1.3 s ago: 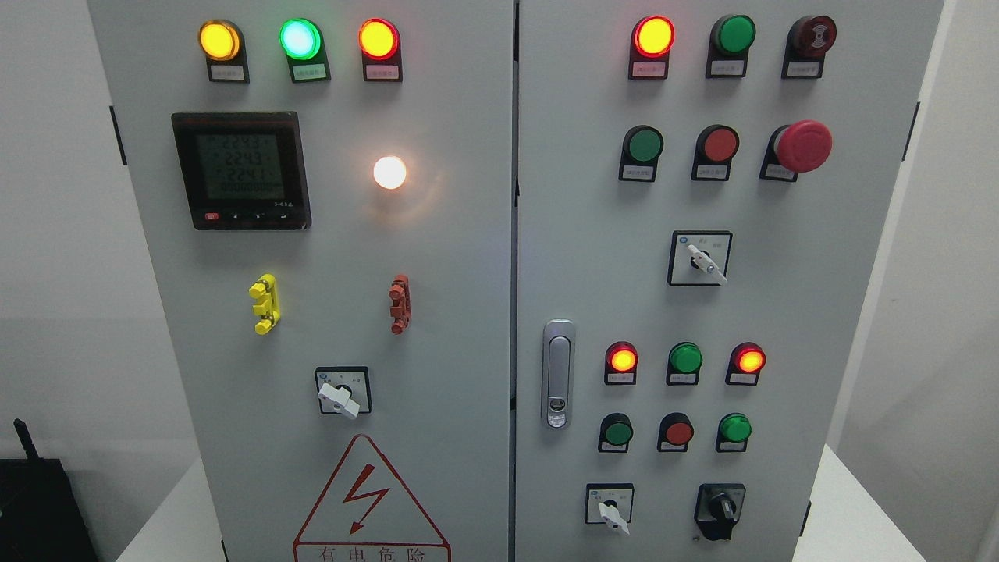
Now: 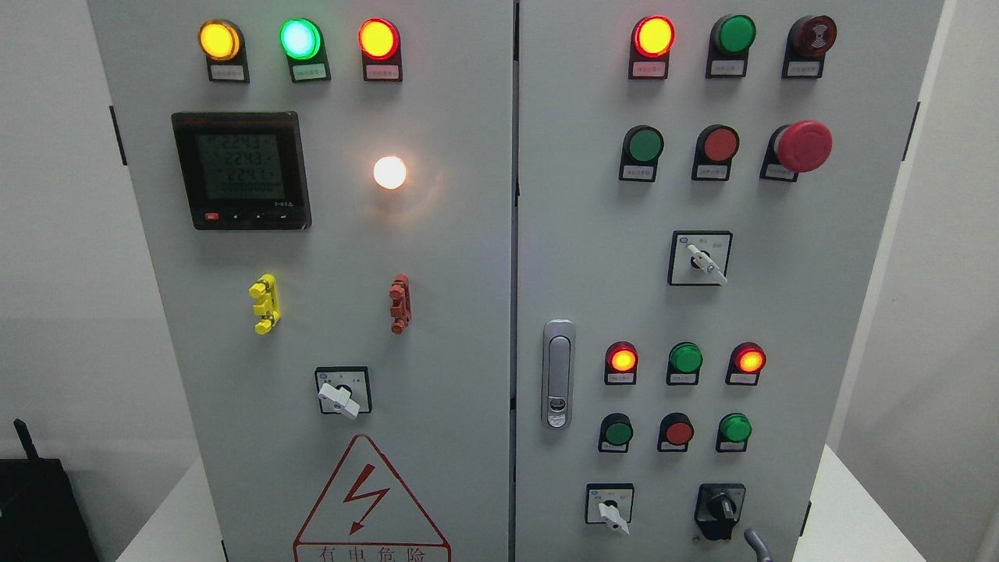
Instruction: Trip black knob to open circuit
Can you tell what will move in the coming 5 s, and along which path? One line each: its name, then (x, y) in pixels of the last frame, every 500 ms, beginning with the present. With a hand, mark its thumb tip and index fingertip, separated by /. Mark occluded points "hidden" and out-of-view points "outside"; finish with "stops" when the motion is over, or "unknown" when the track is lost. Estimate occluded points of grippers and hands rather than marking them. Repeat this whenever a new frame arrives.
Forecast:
robot hand: (759, 560)/(749, 534) (754, 560)/(741, 531) (747, 560)/(734, 529) (744, 560)/(732, 529) (742, 560)/(730, 530) (741, 560)/(728, 531) (739, 560)/(726, 531) (736, 560)/(724, 532) stops

